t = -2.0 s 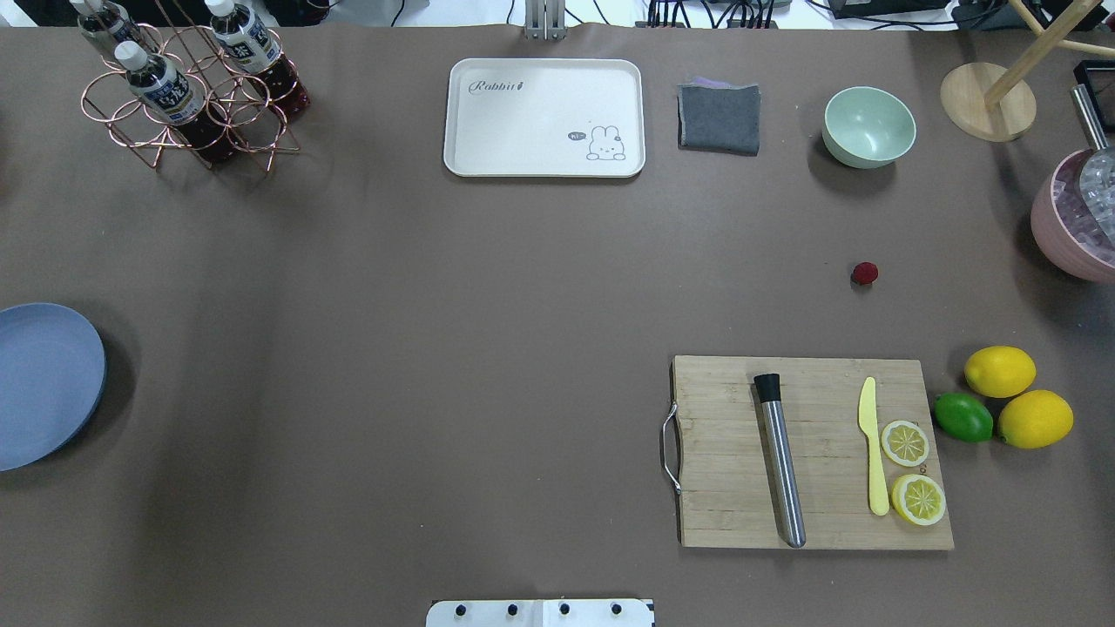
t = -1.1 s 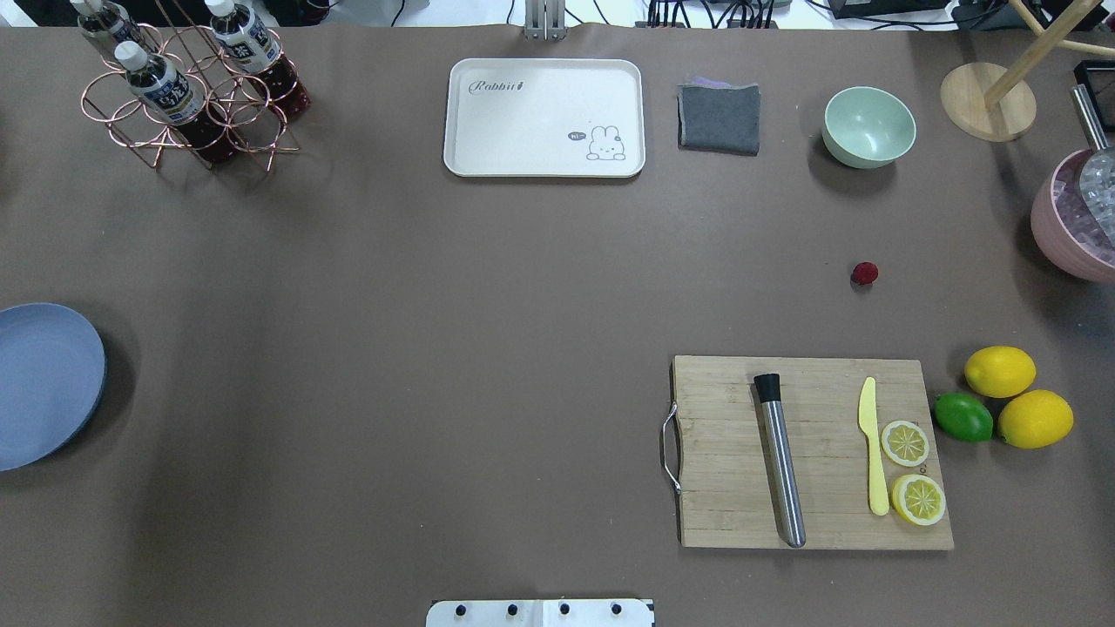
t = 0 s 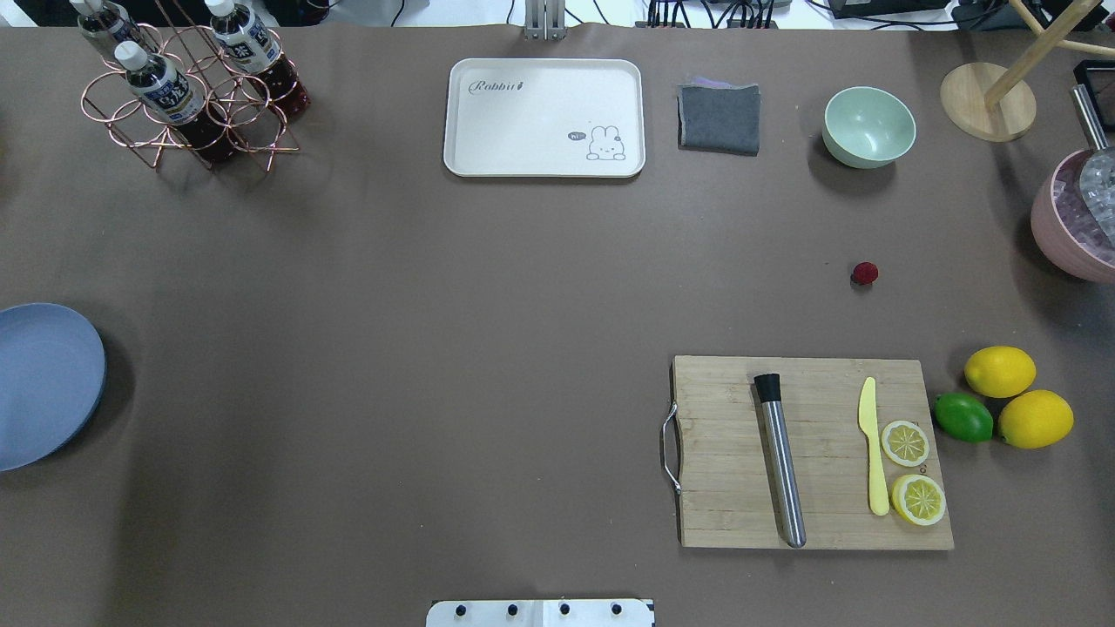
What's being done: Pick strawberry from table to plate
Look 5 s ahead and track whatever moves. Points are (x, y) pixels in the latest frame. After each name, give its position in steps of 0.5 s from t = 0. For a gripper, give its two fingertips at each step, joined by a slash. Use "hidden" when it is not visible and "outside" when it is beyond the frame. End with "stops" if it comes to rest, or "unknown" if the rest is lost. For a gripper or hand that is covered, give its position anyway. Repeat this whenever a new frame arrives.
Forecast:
blue plate: (19, 387) (19, 387) (19, 387) (19, 387) (20, 386) (30, 369) (96, 325) (243, 253) (425, 257) (525, 313) (533, 324)
robot's left gripper: outside outside outside outside outside outside (13, 323)/(15, 323) (169, 257)/(171, 256) (341, 270)/(343, 269) (437, 318)/(439, 317) (455, 339)/(457, 338)
robot's right gripper: outside outside outside outside outside outside outside (1070, 180)/outside (912, 201)/(974, 200) (861, 242)/(922, 240) (843, 269)/(903, 265)

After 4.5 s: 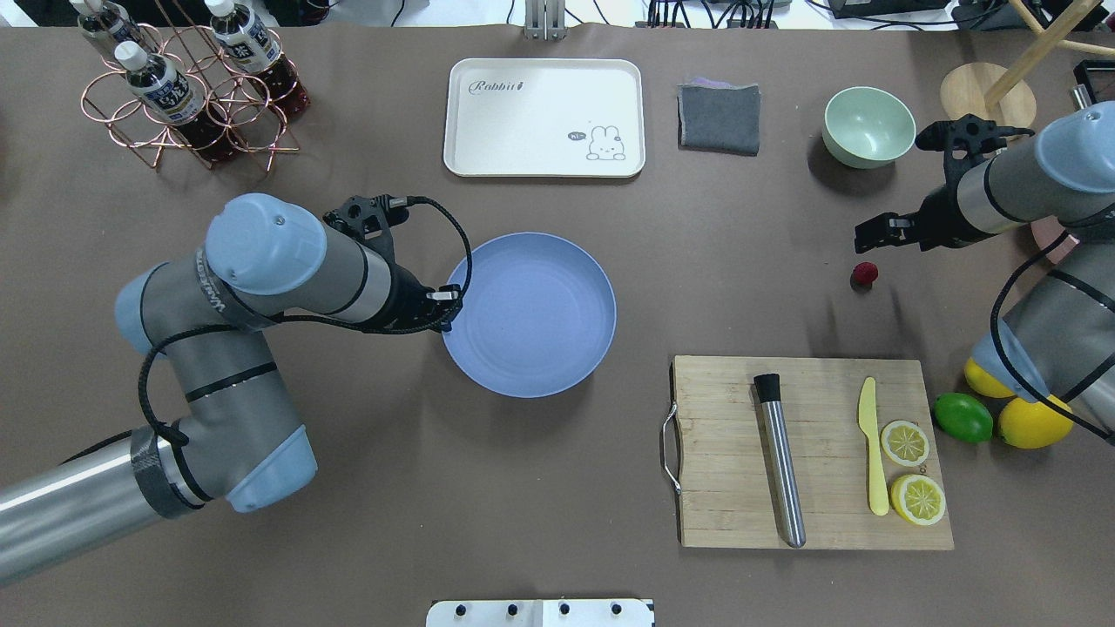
blue plate: (530, 315) (533, 324) (536, 333) stops
red strawberry: (864, 273) hidden hidden hidden hidden hidden hidden hidden hidden (540, 354) (540, 354)
robot's left gripper: (438, 320)/(441, 319) (454, 339)/(457, 339) (447, 342)/(458, 339) (436, 339)/(467, 333) (418, 314)/(460, 304) (303, 254)/(363, 247) (201, 216)/(261, 216) (181, 219)/(241, 218) (176, 221)/(237, 220) (114, 204)/(176, 203) outside/(54, 208)
robot's right gripper: (860, 244)/(920, 241) (843, 270)/(902, 266) (835, 283)/(892, 277) (846, 279)/(869, 276) (793, 243)/(814, 240) (625, 292)/(649, 291) (538, 353)/(561, 353) (532, 361)/(555, 361) (522, 347)/(573, 347) (663, 271)/(733, 267) (943, 200)/(1012, 187)

